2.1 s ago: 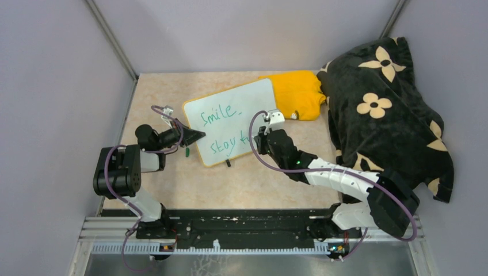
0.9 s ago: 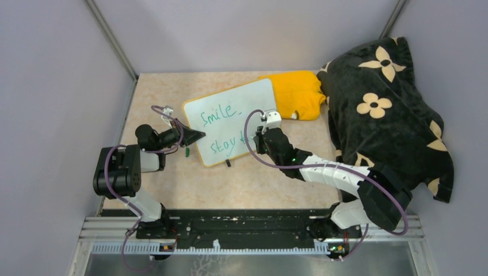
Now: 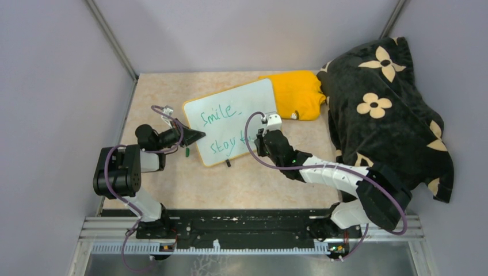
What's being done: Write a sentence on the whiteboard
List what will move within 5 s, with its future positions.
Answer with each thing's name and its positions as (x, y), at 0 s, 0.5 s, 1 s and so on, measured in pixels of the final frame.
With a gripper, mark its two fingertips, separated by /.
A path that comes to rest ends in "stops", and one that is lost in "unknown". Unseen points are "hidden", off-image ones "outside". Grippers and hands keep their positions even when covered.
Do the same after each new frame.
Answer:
white marker pen: (258, 140) (257, 139) (257, 137) (258, 135) (258, 135) (261, 137) (264, 135) (266, 132) stops
robot's right gripper: (256, 140)/(258, 140) (256, 139)/(258, 139) (256, 137)/(258, 136) (257, 135)/(259, 134) (258, 134)/(260, 134) (260, 137)/(261, 137) (261, 138)/(263, 137) (265, 128)/(267, 128) stops

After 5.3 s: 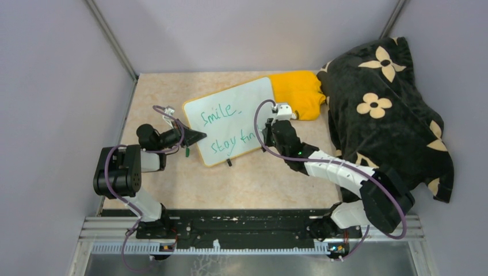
white marker pen: (266, 132) (268, 136) (268, 136) (267, 133) (266, 134) (266, 135) (267, 136) (268, 136) (269, 136) (266, 137) (256, 137)
robot's right gripper: (264, 130)/(266, 130) (267, 136)/(268, 135) (266, 135)/(268, 135) (265, 132)/(266, 132) (263, 133)/(265, 133) (264, 136)/(265, 136) (266, 137)/(268, 137) (267, 136)/(269, 136) (269, 134)/(271, 134) (258, 140)/(259, 140) (253, 135)/(255, 135)

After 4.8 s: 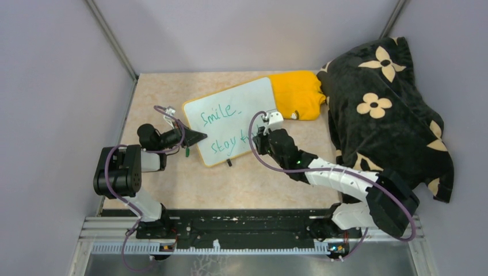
white marker pen: (257, 138) (254, 135) (254, 136) (254, 136) (267, 133) (275, 137) (275, 139) (275, 137) (275, 138) (276, 137) (275, 134)
robot's right gripper: (254, 138)/(256, 137) (251, 133)/(253, 132) (251, 134)/(253, 134) (252, 134)/(254, 134) (260, 126)/(262, 126) (274, 136)/(276, 136) (273, 137)/(275, 137) (273, 135)/(275, 135) (272, 136)/(274, 136) (272, 136)/(274, 136) (273, 130)/(275, 130)

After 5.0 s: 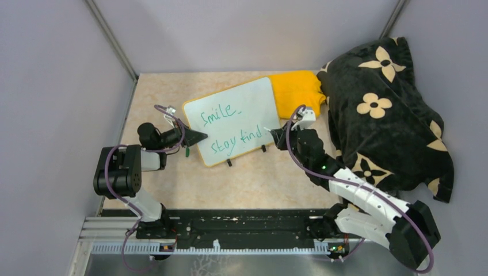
white marker pen: (274, 133) (276, 143) (278, 149) stops
green marker cap: (188, 152) (188, 152) (188, 152) (188, 152) (188, 152) (188, 152) (185, 153) (181, 153) (178, 154) (176, 153) (173, 153)
robot's left gripper: (206, 133)/(207, 135) (199, 130)/(207, 136) (162, 141)/(178, 131) (168, 157)/(184, 147) (178, 155)/(189, 149) (181, 151)/(190, 148) (176, 151)/(183, 149) (175, 153)/(183, 151) (176, 153)/(179, 152) (177, 153)/(179, 152) (172, 152)/(174, 151)
robot's right gripper: (273, 130)/(275, 130) (274, 139)/(276, 139) (276, 145)/(278, 145) stops

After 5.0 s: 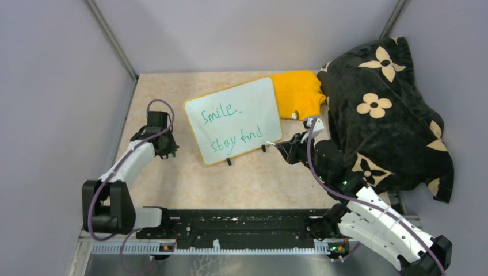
white marker pen: (279, 146) (263, 135) (244, 142) (225, 149) (217, 147) (213, 147) stops
green marker cap: (173, 152) (168, 125) (190, 108) (196, 114) (197, 119) stops
robot's left gripper: (172, 151)/(174, 150) (166, 121)/(168, 120) (189, 104)/(190, 104) (196, 110)/(195, 110) (196, 115)/(196, 115) stops
robot's right gripper: (277, 143)/(279, 143) (260, 132)/(262, 131) (244, 141)/(246, 139) (227, 151)/(229, 149) (216, 144)/(218, 142) (212, 146)/(214, 144) (212, 144)/(214, 142) stops

